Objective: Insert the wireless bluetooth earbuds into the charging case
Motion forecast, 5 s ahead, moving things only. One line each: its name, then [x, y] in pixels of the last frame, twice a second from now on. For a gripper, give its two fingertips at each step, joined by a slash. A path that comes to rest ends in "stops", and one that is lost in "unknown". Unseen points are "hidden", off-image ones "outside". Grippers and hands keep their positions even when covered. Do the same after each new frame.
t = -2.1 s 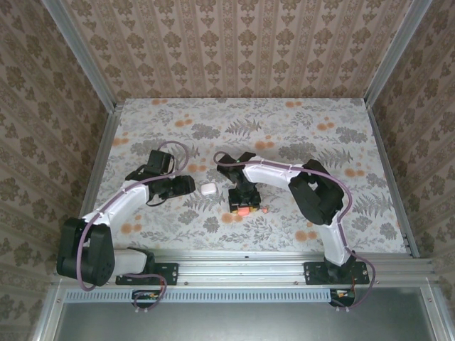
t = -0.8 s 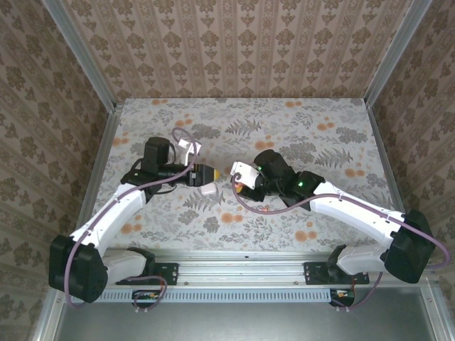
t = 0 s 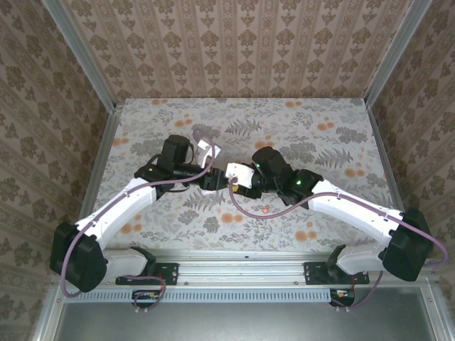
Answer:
pink charging case: hidden hidden [232, 188] [231, 188] [231, 188] [231, 186] [224, 183] [211, 175] [195, 173] [186, 172] [183, 172]
robot's left gripper: [227, 178]/[233, 181] [232, 180]/[234, 181] [229, 189]/[230, 193] [229, 190]/[230, 195] [229, 190]/[230, 195] [230, 191]/[230, 195] [222, 186]/[224, 190] [210, 179]/[213, 182] [196, 179]/[200, 181] [185, 178]/[189, 179] [184, 177]/[187, 179]
robot's right gripper: [233, 185]/[236, 174] [233, 185]/[236, 171] [247, 190]/[254, 168] [237, 194]/[238, 171] [232, 189]/[233, 169] [237, 168]/[243, 151] [243, 161]/[254, 152] [260, 183]/[271, 183] [246, 191]/[257, 190] [238, 195]/[245, 194] [235, 192]/[245, 190]

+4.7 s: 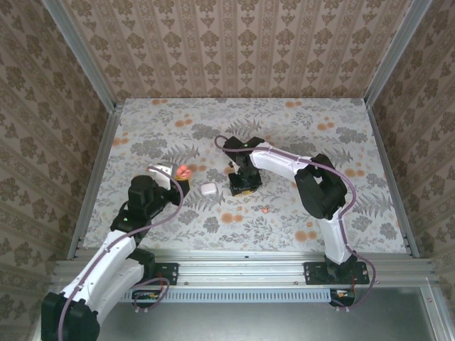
pink charging case: [183, 172] [182, 173] [182, 173] [182, 173] [190, 181] [208, 181] [224, 177] [232, 172] stops
pink earbud: hidden [240, 193] [241, 193] [242, 193] hidden hidden [243, 171] [238, 170] [234, 170] [231, 169] [228, 169]
robot's left gripper: [184, 178]/[188, 179] [183, 177]/[187, 179] [183, 178]/[187, 179] [183, 178]/[186, 179] [189, 189]/[193, 190] [208, 191]/[211, 193] [227, 179]/[229, 183] [233, 178]/[234, 181] stops
robot's right gripper: [237, 195]/[245, 194] [235, 193]/[244, 191] [236, 195]/[243, 193] [238, 194]/[243, 192] [240, 191]/[245, 190] [241, 183]/[246, 181] [240, 174]/[245, 172] [236, 174]/[240, 171] [230, 172]/[234, 169] [226, 173]/[230, 170] [225, 175]/[231, 170]

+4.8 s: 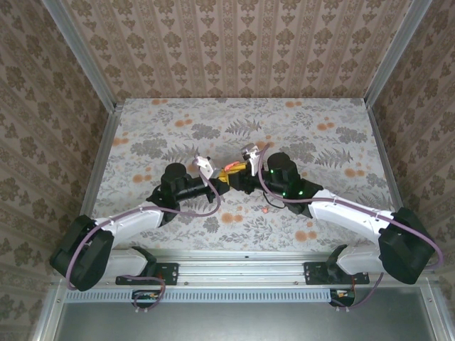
robot's right gripper: [226, 174]/[230, 170] [224, 175]/[232, 169] [228, 172]/[236, 165] [233, 170]/[239, 169] [225, 171]/[236, 172] [224, 173]/[231, 174] [220, 173]/[230, 174] [223, 175]/[233, 175] [225, 174]/[235, 174] [226, 169]/[234, 169] [225, 164]/[232, 165]

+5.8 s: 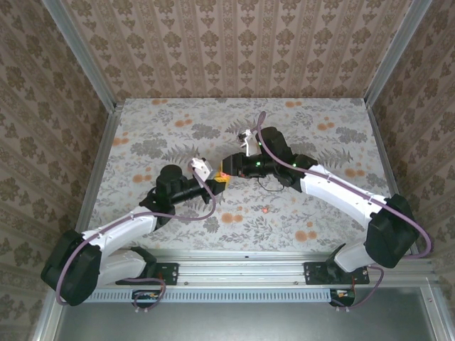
robot's right gripper: [220, 168]/[225, 169] [217, 170]/[222, 170] [227, 167]/[234, 168] [228, 175]/[237, 177] [220, 176]/[233, 179] [217, 177]/[232, 180] [220, 175]/[233, 177] [221, 175]/[232, 177] [220, 174]/[227, 175] [218, 174]/[224, 174] [219, 178]/[224, 176]

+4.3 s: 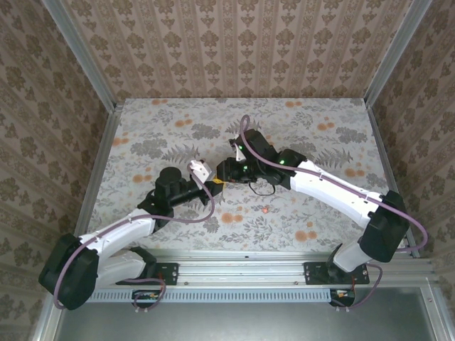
pink charging case: hidden hidden [225, 176] [226, 176] [226, 175] [225, 174] [224, 173] [224, 173] [224, 172] [225, 185] [221, 185]
pink earbud: hidden hidden hidden hidden [223, 180] [222, 179] [222, 178] [221, 178] [221, 176] [223, 189] [219, 190]
robot's left gripper: [223, 176]/[226, 179] [223, 175]/[225, 179] [225, 181]/[227, 185] [228, 185]/[229, 189] [226, 181]/[228, 185] [225, 180]/[227, 184] [225, 179]/[227, 183] [224, 179]/[226, 183] [224, 178]/[226, 182] [225, 190]/[226, 194] [224, 198]/[226, 202]
robot's right gripper: [218, 174]/[225, 175] [217, 176]/[223, 174] [221, 183]/[225, 179] [225, 187]/[228, 180] [231, 178]/[236, 170] [230, 177]/[237, 173] [226, 177]/[237, 173] [225, 177]/[237, 173] [230, 171]/[242, 168] [247, 177]/[259, 176] [267, 199]/[280, 201]

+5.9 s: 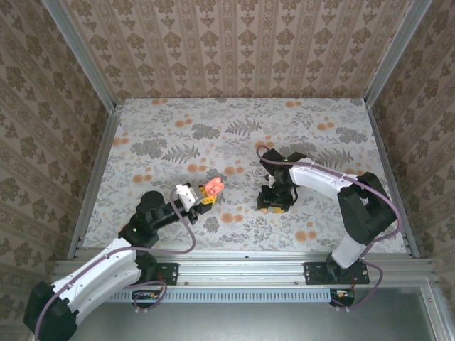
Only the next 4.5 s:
pink earbud: [265, 210] [265, 210] [263, 209] [259, 208] [257, 208] [256, 209] [256, 209] [256, 209] hidden hidden
robot's right gripper: [262, 210]/[274, 212] [258, 209]/[269, 211] [256, 208]/[266, 209] [250, 203]/[260, 203] [243, 205]/[253, 204] [244, 203]/[255, 203] [252, 205]/[264, 208] [253, 209]/[262, 210] [252, 206]/[258, 208] [248, 201]/[254, 203]

